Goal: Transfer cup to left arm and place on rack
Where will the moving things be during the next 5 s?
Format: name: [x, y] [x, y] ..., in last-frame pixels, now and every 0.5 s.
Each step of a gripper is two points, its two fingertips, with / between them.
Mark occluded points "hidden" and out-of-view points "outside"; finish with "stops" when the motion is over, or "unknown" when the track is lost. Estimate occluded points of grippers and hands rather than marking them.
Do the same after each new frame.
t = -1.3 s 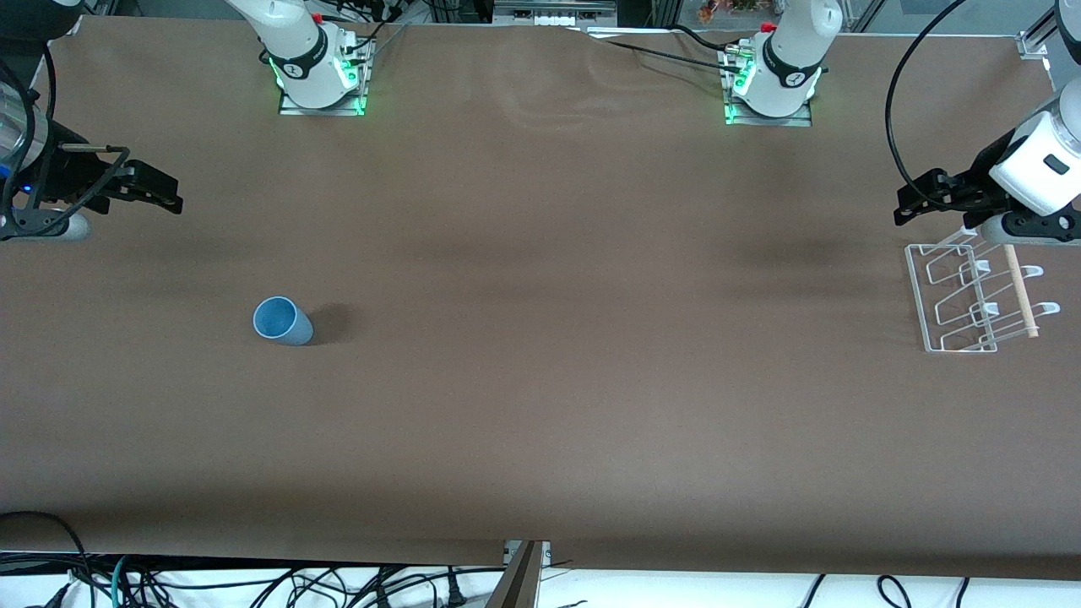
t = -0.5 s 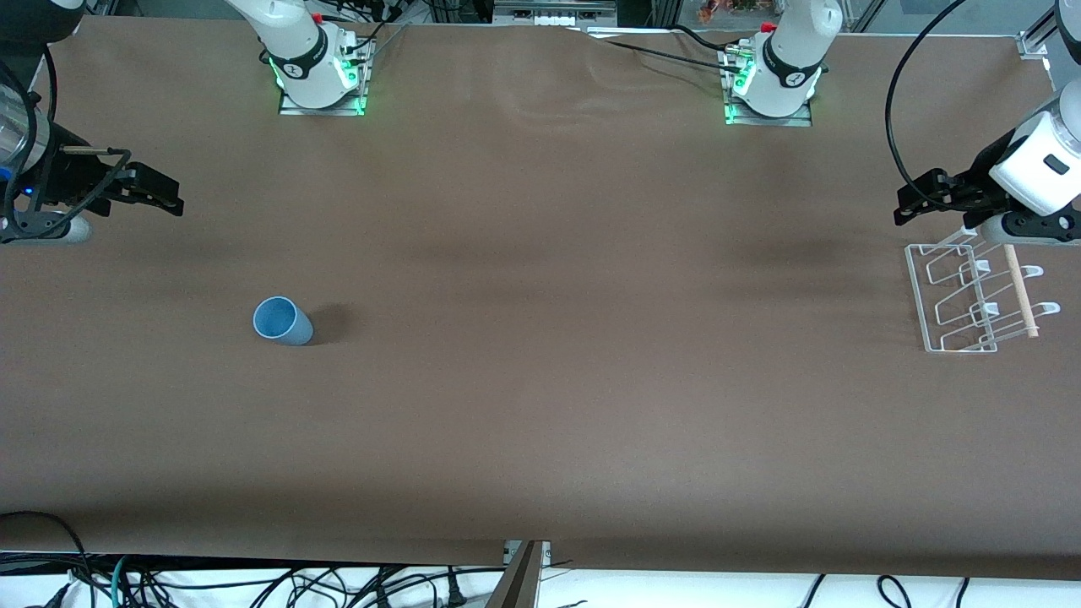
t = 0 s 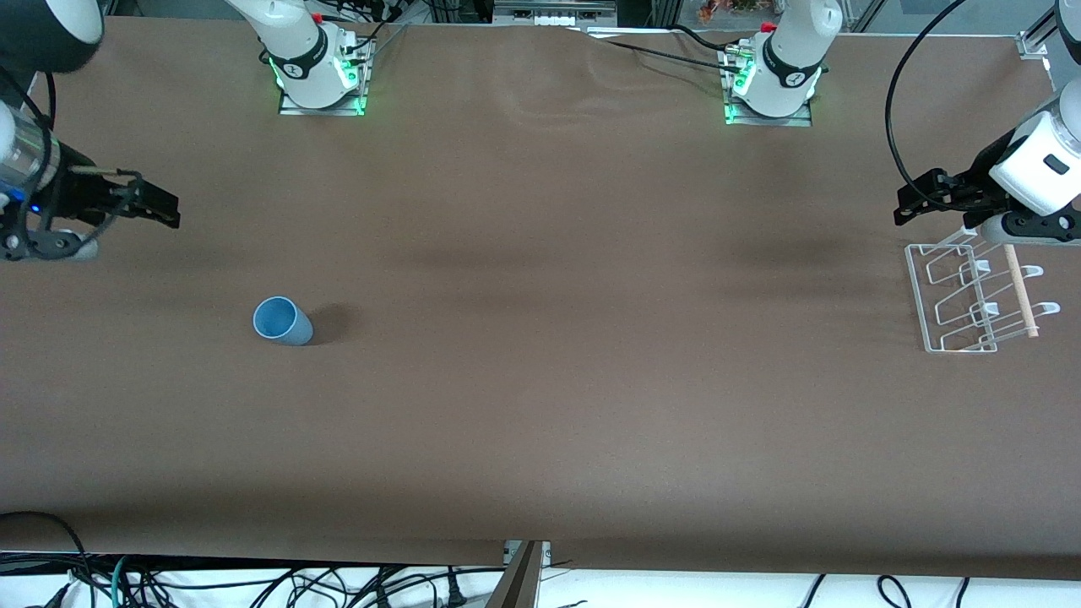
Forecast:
blue plastic cup: [282, 321] [282, 321] [282, 321] [282, 321] [282, 321] [283, 322] [304, 330] [383, 333] [500, 325] [587, 307] [626, 291]
robot's left gripper: [897, 219]/[960, 222] [897, 219]/[960, 222] [897, 219]/[960, 222] [897, 219]/[960, 222] [897, 219]/[960, 222] [895, 218]/[959, 221] [893, 214]/[957, 217] [889, 207]/[951, 210] [837, 209]/[889, 224] [791, 228]/[823, 271] [758, 243]/[770, 302]
robot's right gripper: [107, 222]/[175, 223] [146, 275]/[207, 276] [197, 312]/[249, 312] [222, 318]/[271, 318] [233, 324]/[279, 323] [252, 325]/[268, 325] [273, 327]/[275, 327] [356, 331]/[359, 331] [476, 331]/[478, 331] [568, 303]/[570, 303] [601, 288]/[603, 289]

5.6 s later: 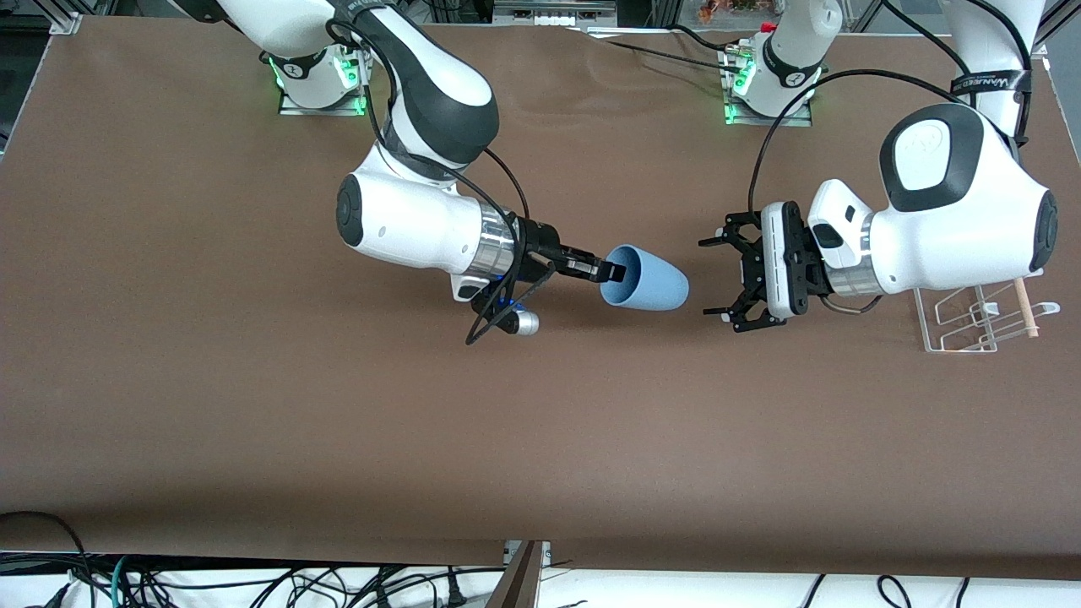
blue plastic cup: [645, 279] [645, 279] [645, 279] [645, 279] [648, 279] [674, 272] [736, 269] hidden hidden [1007, 248] [1011, 249]
robot's left gripper: [701, 247]/[706, 308] [696, 250]/[702, 314] [660, 251]/[665, 314] [640, 261]/[644, 311] [641, 261]/[645, 310] [671, 252]/[675, 303] [738, 246]/[745, 293] [822, 221]/[838, 264] [901, 207]/[931, 245] [985, 225]/[1015, 263] [1003, 232]/[1027, 271]
robot's right gripper: [619, 273]/[621, 274] [620, 273]/[622, 273] [621, 273]/[623, 273] [620, 273]/[622, 274] [614, 272]/[626, 277] [551, 282]/[587, 301] [451, 303]/[489, 316] [313, 328]/[354, 327] [192, 312]/[250, 302] [99, 253]/[172, 247] [107, 230]/[178, 222]

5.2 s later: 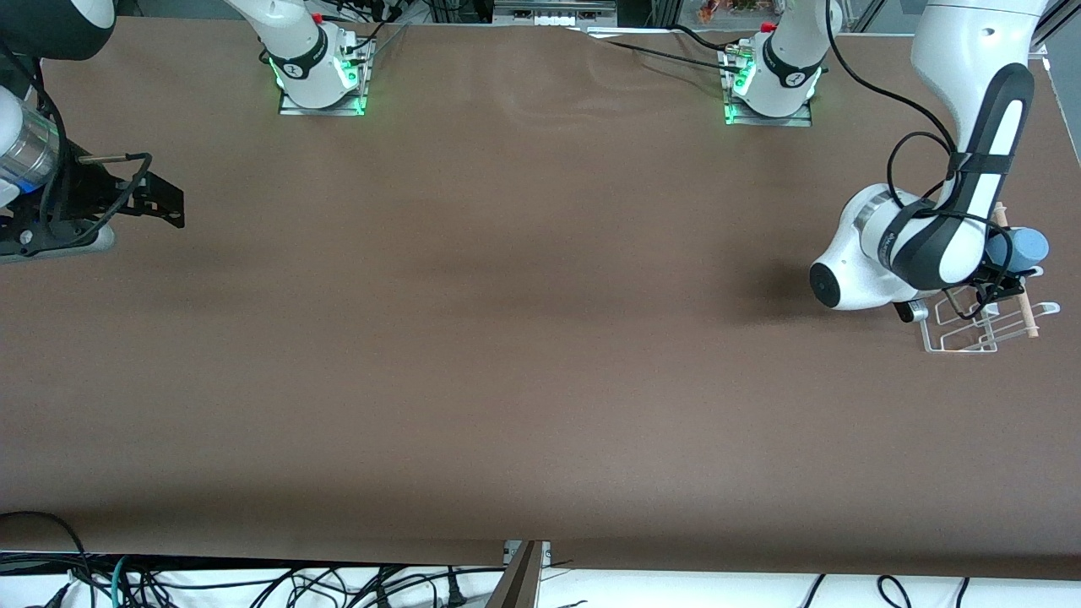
blue plastic cup: [1015, 250] [1018, 249] [1020, 249] [1021, 248] [1016, 248] [1009, 249] [983, 262] [946, 284] [946, 284] hidden hidden
robot's left gripper: [1007, 233]/[1030, 271] [1011, 231]/[1035, 268] [1016, 230]/[1041, 267] [1015, 234]/[1039, 269] [1010, 234]/[1033, 269] [1004, 236]/[1026, 270] [992, 237]/[1014, 271] [993, 236]/[1021, 276] [998, 239]/[1049, 271] [920, 261]/[981, 281] [858, 279]/[921, 290]

